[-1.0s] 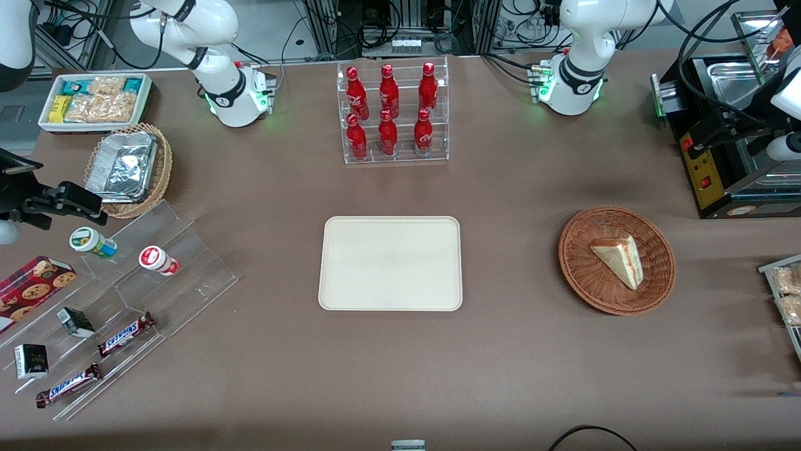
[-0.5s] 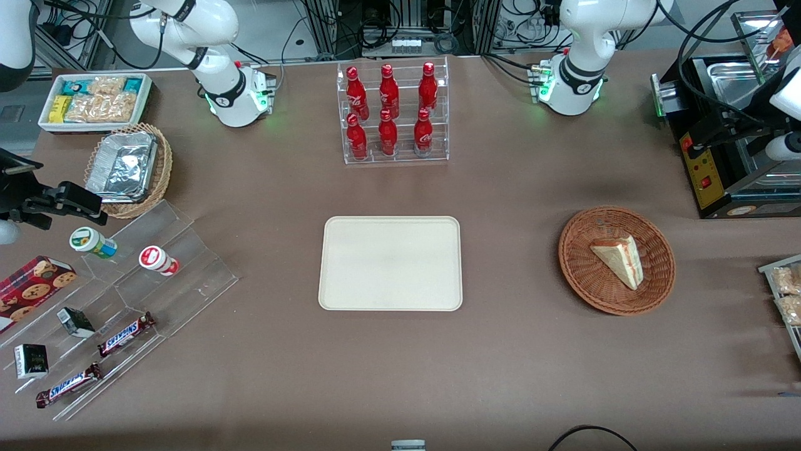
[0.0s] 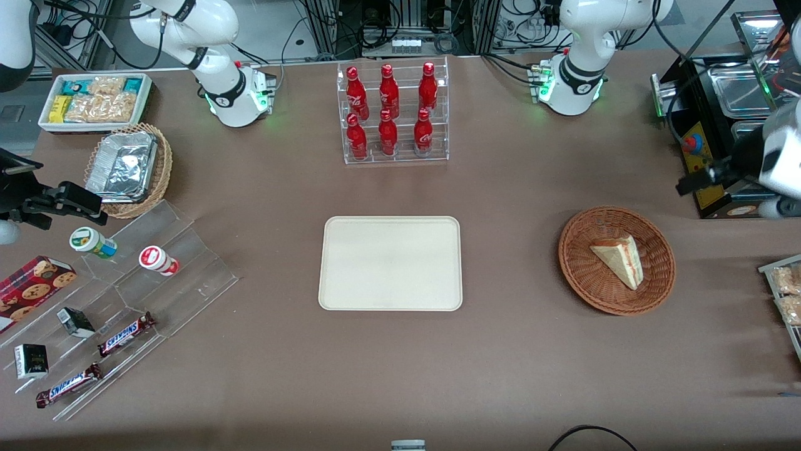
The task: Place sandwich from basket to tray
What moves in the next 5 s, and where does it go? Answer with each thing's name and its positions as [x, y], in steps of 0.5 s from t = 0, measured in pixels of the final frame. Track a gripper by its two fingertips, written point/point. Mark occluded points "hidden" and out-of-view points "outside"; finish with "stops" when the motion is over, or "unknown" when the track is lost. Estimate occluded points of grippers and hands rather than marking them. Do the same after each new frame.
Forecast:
triangular sandwich: [621, 261] [621, 261] [621, 261] [621, 261] [621, 261] [621, 261] [622, 257] [592, 256] [530, 253] [454, 250] [433, 268]
gripper: [681, 192]/[724, 175] [647, 244]/[673, 218] [618, 256]/[639, 229] [612, 255]/[634, 230] [608, 256]/[630, 231] [613, 251]/[623, 239] [618, 242]/[624, 237] [596, 230]/[604, 225] [521, 215]/[530, 212] [445, 221]/[450, 220] [430, 247]/[435, 246]

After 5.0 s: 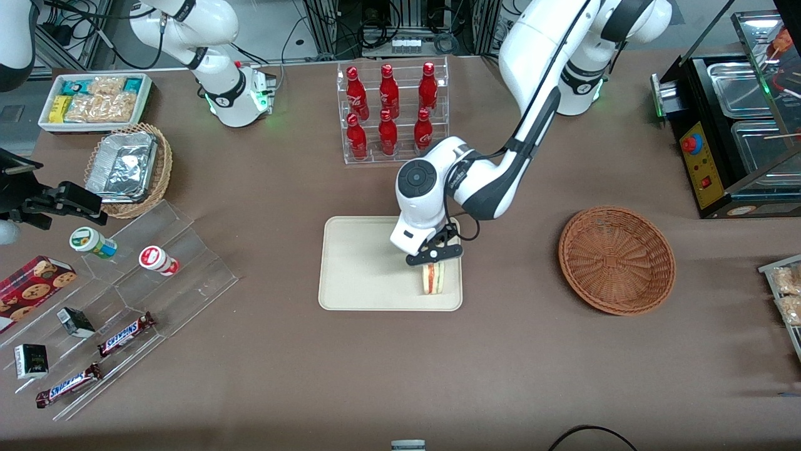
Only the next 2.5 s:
gripper: [430, 248]/[435, 247] [426, 253]/[434, 251] [414, 251]/[446, 244] [441, 226]/[481, 213] [514, 218]/[557, 199] [606, 198]/[654, 185]

